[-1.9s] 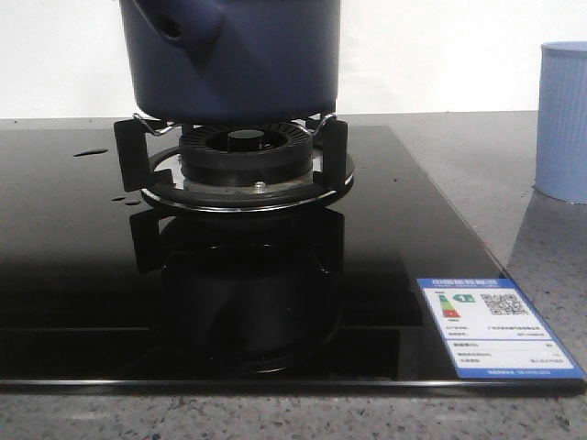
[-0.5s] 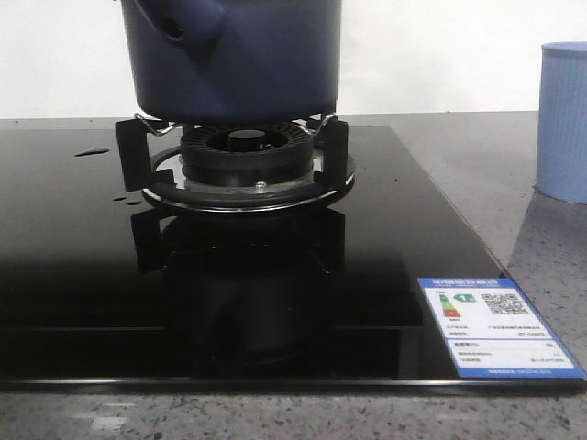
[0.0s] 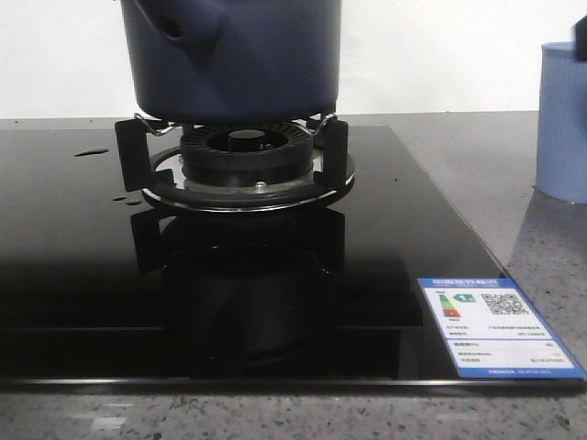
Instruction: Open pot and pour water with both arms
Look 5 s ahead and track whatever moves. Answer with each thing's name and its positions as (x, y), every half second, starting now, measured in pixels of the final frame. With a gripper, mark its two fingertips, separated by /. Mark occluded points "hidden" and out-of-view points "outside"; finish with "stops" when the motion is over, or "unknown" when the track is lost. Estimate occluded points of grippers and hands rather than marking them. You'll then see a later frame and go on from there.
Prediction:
light blue ribbed cup: (581, 124) (558, 118) (555, 116) (556, 116) (546, 85) hidden hidden hidden hidden hidden hidden
right gripper: (576, 43)/(585, 40) (528, 77)/(581, 72) (519, 92)/(579, 87) (519, 103)/(578, 97) (510, 75)/(571, 70) outside outside outside outside outside outside

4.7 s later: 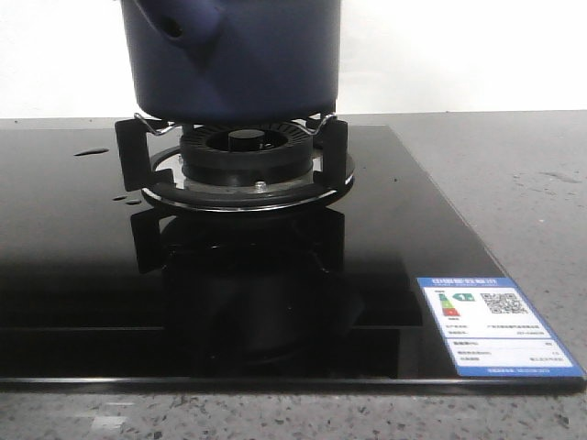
light blue ribbed cup: hidden hidden hidden hidden hidden hidden hidden (577, 114) (580, 125) (585, 129) (585, 129)
right gripper: outside outside outside outside outside outside outside (546, 113)/(585, 104) (551, 89)/(585, 83) (562, 41)/(585, 38) outside

